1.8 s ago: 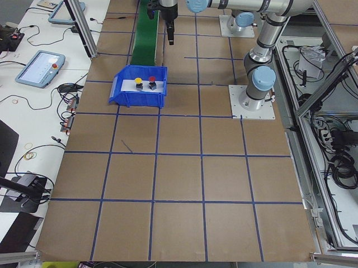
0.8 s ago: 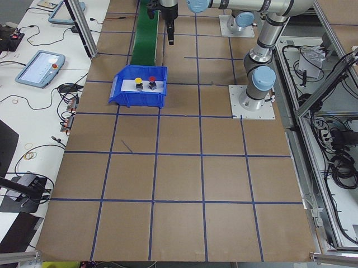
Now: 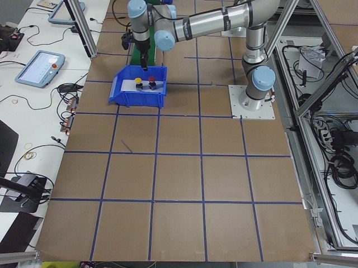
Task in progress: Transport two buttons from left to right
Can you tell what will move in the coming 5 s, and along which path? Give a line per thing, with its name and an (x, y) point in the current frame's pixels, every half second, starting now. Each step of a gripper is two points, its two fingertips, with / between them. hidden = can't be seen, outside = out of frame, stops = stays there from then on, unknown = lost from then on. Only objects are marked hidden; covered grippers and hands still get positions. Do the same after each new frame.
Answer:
red push button: (152, 83) (152, 83) (152, 83) (152, 83) (152, 83) (152, 82) (152, 80) (150, 72) (148, 60) (145, 56) (143, 55)
robot's left gripper: (146, 72)/(146, 60) (145, 86)/(144, 74) (151, 88)/(148, 76) (154, 88)/(150, 77) (156, 88)/(150, 77) (155, 87)/(151, 80) (154, 84)/(152, 80) (152, 76)/(150, 72) (149, 60)/(146, 56) (145, 55)/(141, 51) (145, 56)/(141, 53)

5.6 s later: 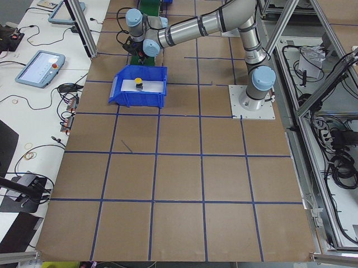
red push button: (142, 58) (142, 56) (142, 55) (142, 53) hidden hidden hidden hidden (142, 45) (143, 44) hidden
robot's left gripper: (144, 59)/(140, 56) (146, 59)/(139, 54) (143, 58)/(133, 48) (139, 69)/(133, 56) (138, 79)/(136, 67) (140, 88)/(142, 76) (140, 88)/(144, 75) (136, 86)/(140, 73) (135, 89)/(138, 76) (136, 88)/(138, 79) (137, 82)/(138, 77)

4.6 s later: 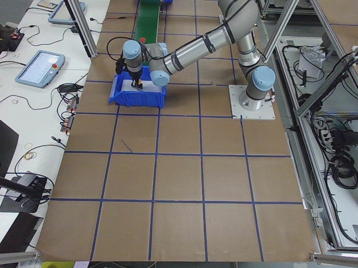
red push button: (143, 44) hidden hidden hidden hidden hidden hidden hidden (144, 34) (144, 32) (145, 31)
yellow push button: (139, 84) (140, 78) (141, 67) (142, 56) (142, 54) (141, 55) (141, 54) (141, 53) (142, 51) (142, 50) (142, 48)
robot's left gripper: (137, 87)/(138, 80) (138, 80)/(139, 75) (139, 62)/(140, 58) (142, 53)/(143, 48) (139, 58)/(139, 54) (139, 58)/(139, 51) (143, 53)/(144, 42) (162, 52)/(161, 40) (175, 42)/(175, 30) (175, 42)/(175, 30) (175, 46)/(175, 35)
robot's right gripper: outside outside outside outside outside outside outside outside outside outside (162, 2)/outside

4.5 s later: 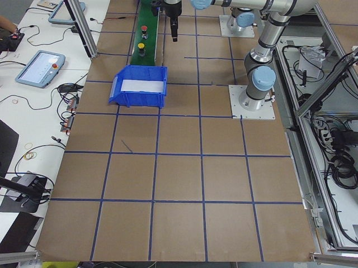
red push button: (144, 32) (145, 31) (145, 30) (145, 28) (145, 27) (145, 26) (145, 25) (145, 23) (146, 22) stops
yellow push button: (142, 50) (142, 48) (142, 47) (142, 45) (142, 44) (143, 42) (143, 41) (143, 40) (143, 38) stops
robot's right gripper: outside (162, 2)/outside (161, 6)/outside (157, 5)/outside outside (154, 1)/outside (156, 2)/outside (157, 2)/(146, 1) (156, 2)/(145, 0) (157, 3)/(145, 2) (158, 4)/(147, 2)

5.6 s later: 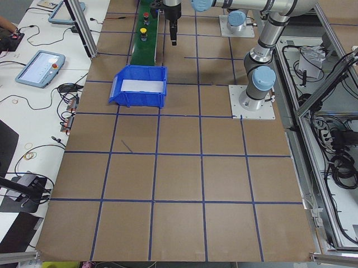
red push button: (146, 18) (146, 17) (147, 16) (147, 15) (147, 14) (147, 13) (147, 12) (147, 11) (147, 10) stops
yellow push button: (144, 34) (144, 33) (144, 32) (144, 31) (144, 29) (144, 28) (145, 27) (145, 26) (145, 25) stops
robot's right gripper: (157, 2)/outside (157, 2)/outside (156, 2)/outside (156, 2)/outside (155, 3)/(143, 0) (154, 6)/(143, 5) (154, 6)/(143, 5) stops

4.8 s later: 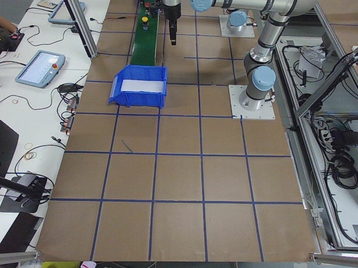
yellow push button: (145, 23) (145, 22) (145, 21) (145, 20) (146, 19) (146, 18) (146, 16) (146, 15) (146, 14) stops
robot's right gripper: (156, 8)/(145, 8) (155, 9)/(144, 8) (155, 10)/(144, 9) (151, 8)/(147, 8) outside outside outside outside outside outside outside

